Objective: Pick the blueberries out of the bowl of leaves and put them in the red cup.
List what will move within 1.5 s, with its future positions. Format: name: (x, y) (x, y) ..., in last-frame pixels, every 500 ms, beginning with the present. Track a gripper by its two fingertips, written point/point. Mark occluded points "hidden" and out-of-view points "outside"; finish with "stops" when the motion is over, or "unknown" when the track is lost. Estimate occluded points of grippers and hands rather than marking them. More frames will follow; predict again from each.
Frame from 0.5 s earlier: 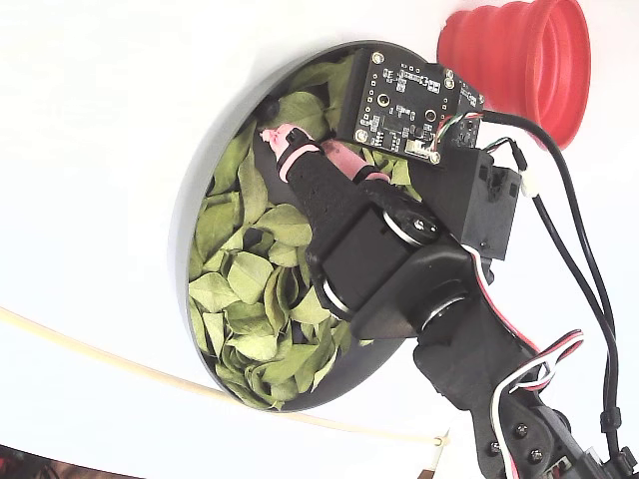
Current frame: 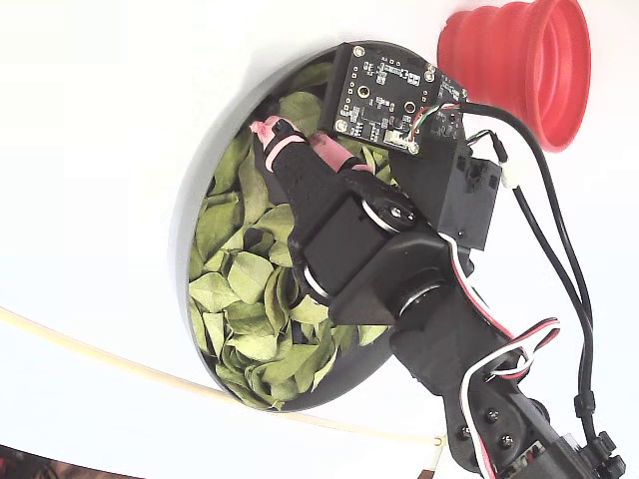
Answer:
gripper: (310, 137)/(295, 130) (302, 126)/(286, 120) (291, 120)/(277, 114) (295, 112)/(281, 105)

